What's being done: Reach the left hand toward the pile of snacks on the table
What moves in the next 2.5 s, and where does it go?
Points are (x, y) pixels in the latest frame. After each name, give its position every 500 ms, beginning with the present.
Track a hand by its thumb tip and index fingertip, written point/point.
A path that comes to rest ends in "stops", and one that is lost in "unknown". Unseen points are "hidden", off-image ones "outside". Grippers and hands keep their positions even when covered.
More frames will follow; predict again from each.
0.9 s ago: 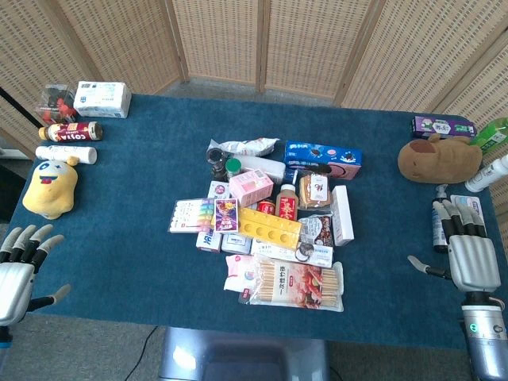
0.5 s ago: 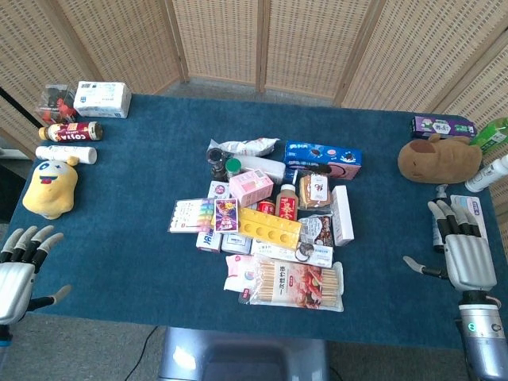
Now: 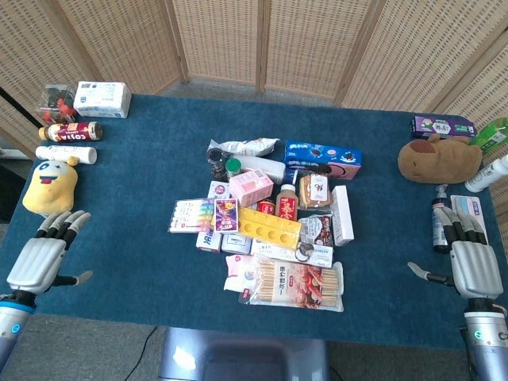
pack of pastel highlighters: (193, 216) (193, 216) (193, 216) (193, 216) (194, 215) (171, 194)
left robot hand: (91, 273)/(90, 214) (132, 247)/(136, 193) (172, 233)/(177, 184) (191, 237)/(198, 190) (198, 233)/(204, 197) (182, 217)/(183, 175)
right robot hand: (409, 264)/(435, 209) (422, 266)/(453, 213) (433, 268)/(468, 214) (439, 268)/(477, 215) (449, 270)/(491, 217) (436, 271)/(475, 220)

